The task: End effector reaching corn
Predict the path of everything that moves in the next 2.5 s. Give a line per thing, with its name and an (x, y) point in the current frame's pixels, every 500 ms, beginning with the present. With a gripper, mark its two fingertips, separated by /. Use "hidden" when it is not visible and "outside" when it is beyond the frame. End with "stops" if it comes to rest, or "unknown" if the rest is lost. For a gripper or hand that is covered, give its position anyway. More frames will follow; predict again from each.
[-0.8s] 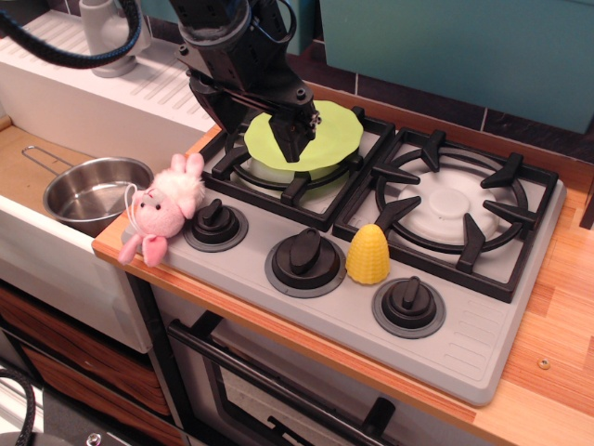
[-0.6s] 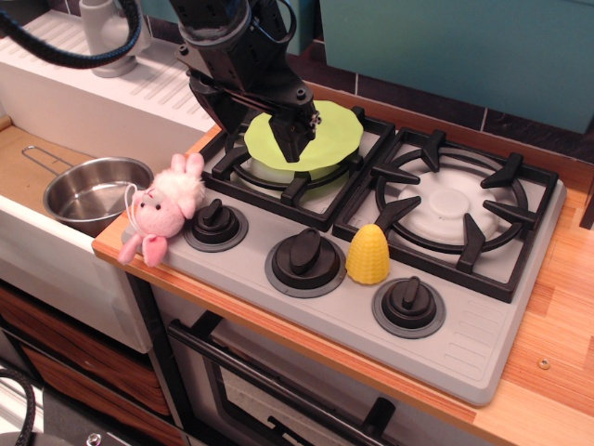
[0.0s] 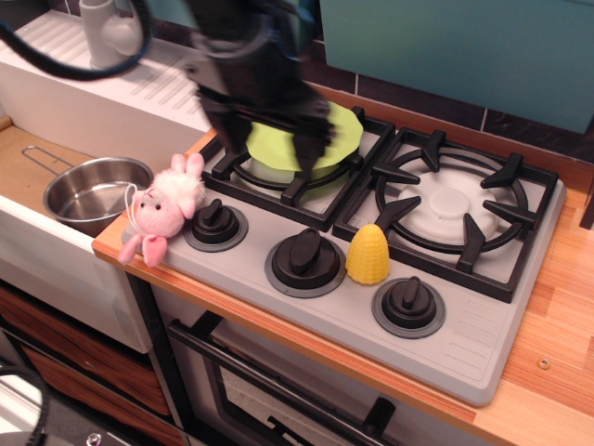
black robot gripper: (237, 153)/(307, 180) (266, 168)/(344, 196) (293, 171)/(374, 198) (339, 187)/(421, 216) (326, 218)/(404, 248) (316, 243)/(399, 274)

